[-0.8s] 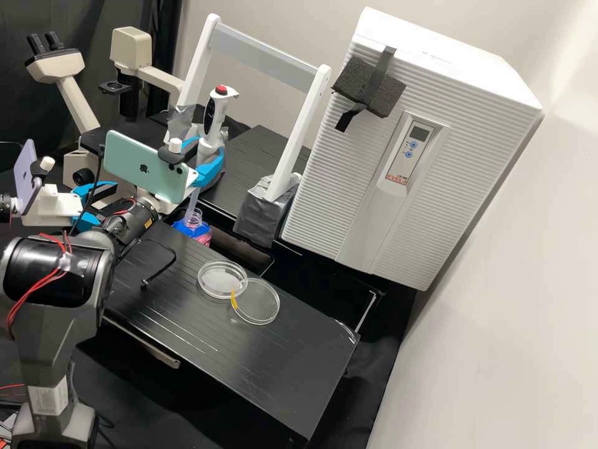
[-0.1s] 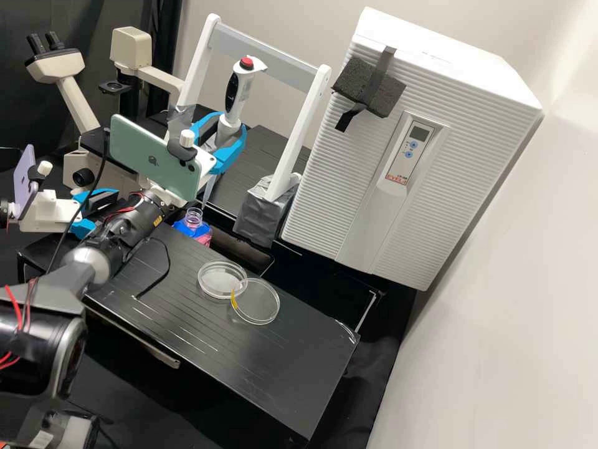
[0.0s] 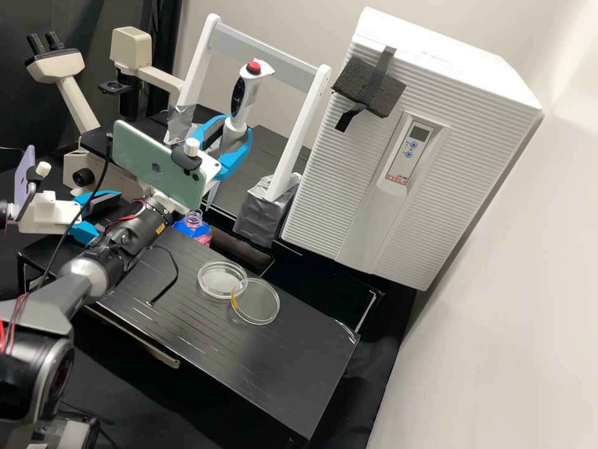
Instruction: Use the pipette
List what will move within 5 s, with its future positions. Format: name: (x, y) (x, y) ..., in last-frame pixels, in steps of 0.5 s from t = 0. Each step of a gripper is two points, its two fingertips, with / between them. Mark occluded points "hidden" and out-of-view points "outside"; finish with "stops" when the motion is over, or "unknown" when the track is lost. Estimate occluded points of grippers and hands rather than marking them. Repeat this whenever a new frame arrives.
white pipette with red button: (235, 127) (249, 158) (263, 182) (260, 181) (251, 163) (221, 102) (226, 62) (242, 77) (242, 82) (241, 89) (239, 94)
robot's left gripper: (117, 243)/(110, 196) (105, 261)/(120, 214) (106, 264)/(124, 216) (108, 264)/(126, 216) (104, 238)/(116, 191) (102, 188)/(94, 144) (91, 134)/(72, 96) (92, 110)/(75, 68) stops
robot's right gripper: (245, 135)/(223, 120) (268, 175)/(246, 158) (273, 191)/(251, 174) (272, 191)/(250, 174) (261, 168)/(238, 152) (231, 92)/(206, 82) (249, 77)/(225, 70) (257, 84)/(235, 76) (254, 90)/(232, 81) (250, 100)/(229, 91) (247, 99)/(226, 90)

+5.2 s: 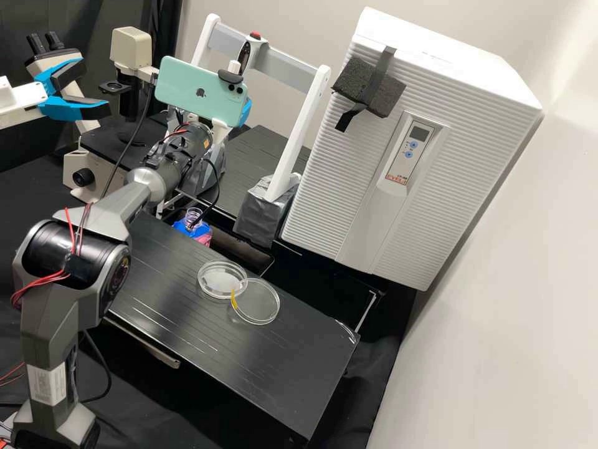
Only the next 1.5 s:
robot's left gripper: (90, 106)/(73, 68) (90, 108)/(74, 68) (90, 110)/(75, 70) (77, 123)/(64, 82)
robot's right gripper: (247, 99)/(226, 90) (270, 111)/(203, 84) (266, 116)/(199, 88) (276, 124)/(198, 84)

